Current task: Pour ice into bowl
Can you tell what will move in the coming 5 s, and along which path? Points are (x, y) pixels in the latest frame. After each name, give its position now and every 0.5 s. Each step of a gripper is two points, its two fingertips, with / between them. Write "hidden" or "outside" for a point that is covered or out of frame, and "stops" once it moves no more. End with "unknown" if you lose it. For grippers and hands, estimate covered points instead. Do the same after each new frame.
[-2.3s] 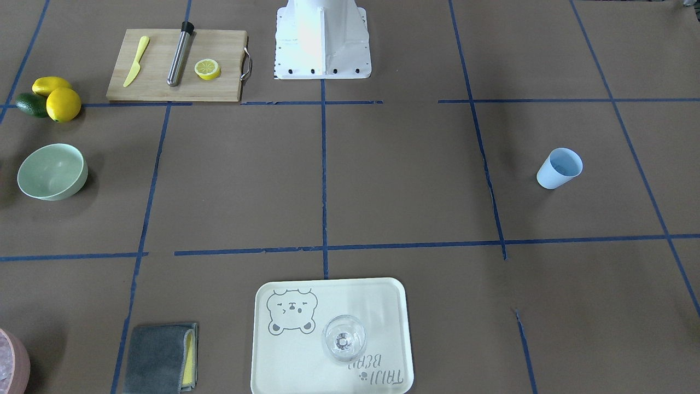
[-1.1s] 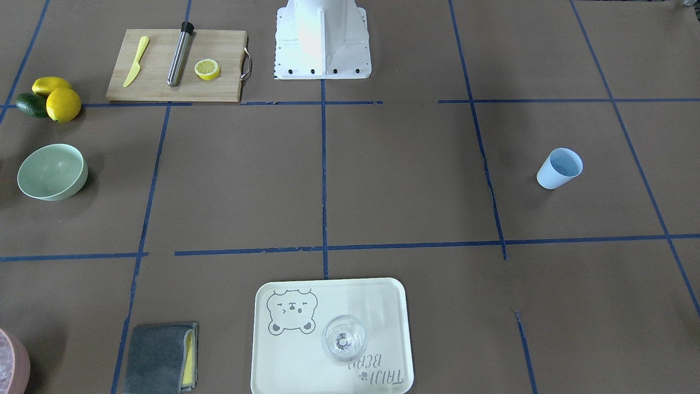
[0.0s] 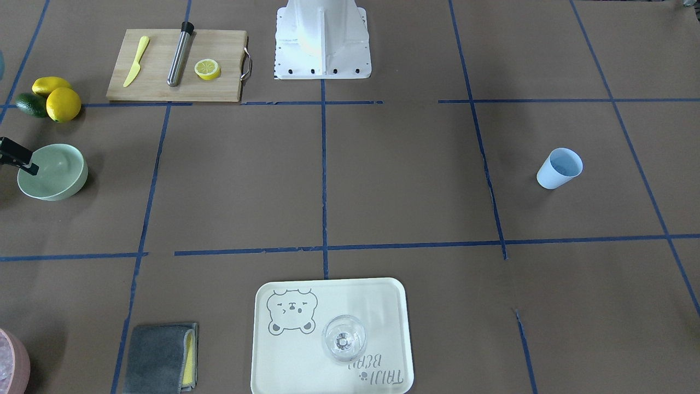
green bowl: (52, 172) (56, 173) (60, 175) (64, 176) (123, 175) (204, 173) (278, 169) (349, 165) (357, 164) stops
robot's left gripper: outside outside outside outside outside outside outside outside outside outside outside/(672, 134)
robot's right gripper: (35, 171)/outside (44, 172)/(8, 174) (40, 177)/(19, 178) (40, 178)/(38, 178) (105, 180)/(104, 180) (235, 170)/(234, 170) (320, 159)/(319, 158) (331, 159)/(329, 159) (345, 161)/(320, 156) (308, 135)/(275, 132) (243, 137)/(213, 130)

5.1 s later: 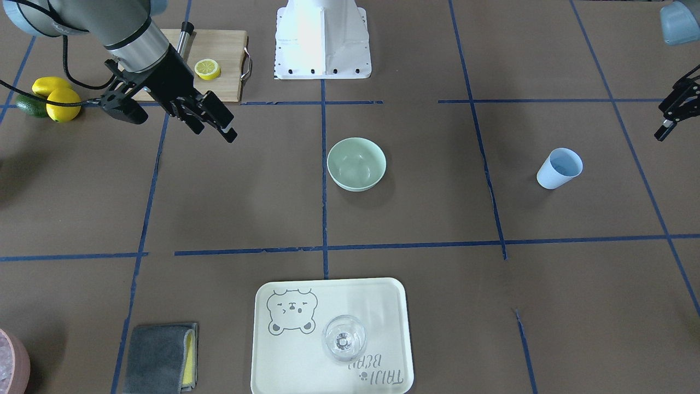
robot's left gripper: outside/(661, 138) (682, 146)/(638, 138) (686, 125)/(643, 120) (673, 126)/(632, 122) (648, 131)/(609, 130) (606, 134)/(569, 133) (575, 148)/(540, 148) (567, 156)/(532, 156) (573, 163)/(539, 165) (575, 173)/(540, 175) (579, 183)/(544, 186)
robot's right gripper: (233, 140)/(203, 132) (210, 146)/(179, 138) (203, 146)/(172, 139) stops

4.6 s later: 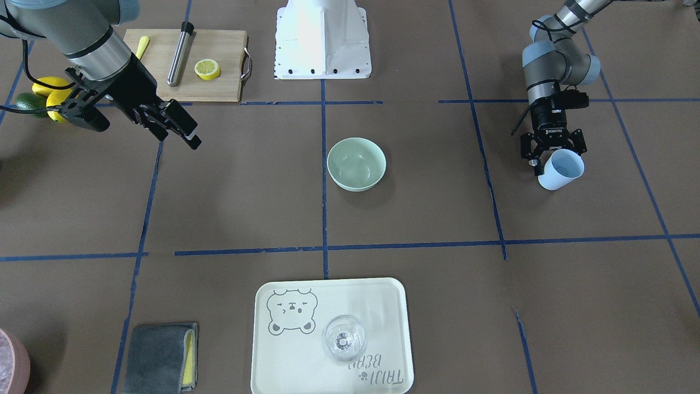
light blue cup: (561, 170) (563, 172) (565, 175) (542, 163) (518, 150) (481, 141) (427, 135) (384, 132) (391, 139) (394, 144) (398, 147)
ice cubes: hidden hidden hidden hidden hidden (503, 149) hidden hidden hidden hidden (357, 171)
robot's left gripper: (575, 173)/(541, 176) (579, 184)/(544, 188) (579, 188)/(548, 192) (576, 182)/(549, 184) (529, 166)/(497, 163) (469, 145)/(438, 142) (410, 143)/(385, 142) (390, 148)/(378, 151) (392, 157)/(396, 161) (393, 160)/(403, 162) (393, 158)/(402, 161)

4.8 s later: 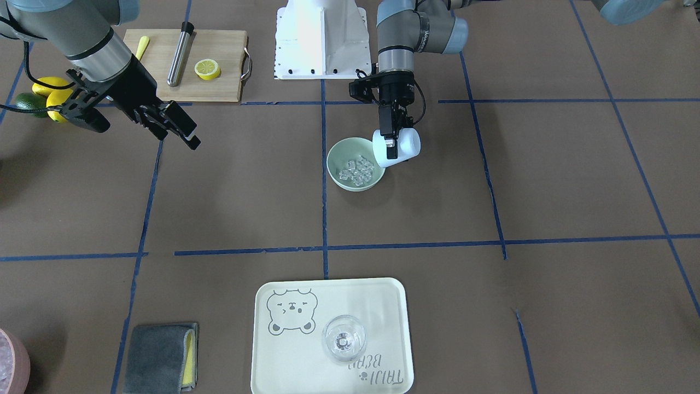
light blue cup: (396, 147) (403, 148) (410, 149) (451, 147) (504, 145) (540, 148) (555, 157) (570, 166) (579, 170) (583, 170) (586, 170)
robot's left gripper: (392, 159)/(402, 162) (405, 161)/(401, 163) (428, 163)/(403, 164) (465, 162)/(435, 164) (511, 162)/(482, 166) (570, 162)/(542, 161) (598, 170)/(569, 170) (588, 182)/(560, 182) (591, 186)/(563, 186) (599, 183)/(571, 184) (602, 177)/(565, 177)

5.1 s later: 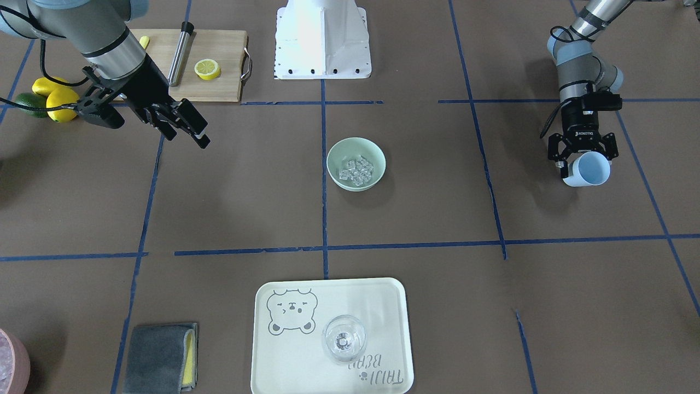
green bowl: (357, 164) (357, 164) (357, 164) (357, 164) (357, 164) (357, 164) (357, 164) (357, 164) (335, 162) (268, 156) (202, 150)
ice cubes: (357, 171) (357, 171) (357, 171) (357, 171) (357, 171) (357, 171) (357, 171) (357, 171) (336, 169) (273, 162) (210, 155)
robot's left gripper: (600, 177)/(563, 177) (611, 166)/(574, 165) (603, 143)/(566, 134) (609, 120)/(574, 107) (641, 134)/(603, 120) (661, 157)/(621, 143) (673, 162)/(630, 146) (674, 162)/(631, 146) (688, 167)/(644, 155) (697, 163)/(654, 154) outside/(665, 143)
robot's right gripper: (206, 145)/(175, 138) (206, 145)/(175, 138) (206, 145)/(175, 138) (222, 139)/(191, 133) (285, 115)/(252, 114) (328, 120)/(293, 116) (343, 153)/(309, 145) (342, 163)/(317, 156) (329, 158)/(328, 157) (276, 145)/(275, 145) (184, 143)/(182, 143)

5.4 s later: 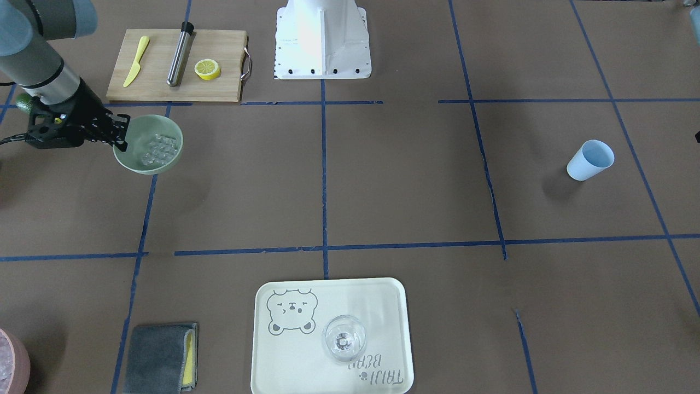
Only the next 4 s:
green bowl: (148, 144) (130, 152) (112, 159) (94, 167) stops
ice cubes: (159, 150) (141, 157) (123, 165) (105, 172) stops
robot's left gripper: outside/(699, 138) outside outside outside outside outside outside stops
robot's right gripper: (128, 148)/(126, 148) (79, 163)/(77, 163) (70, 168)/(69, 168) (73, 171)/(60, 172) (26, 166)/outside outside outside outside outside

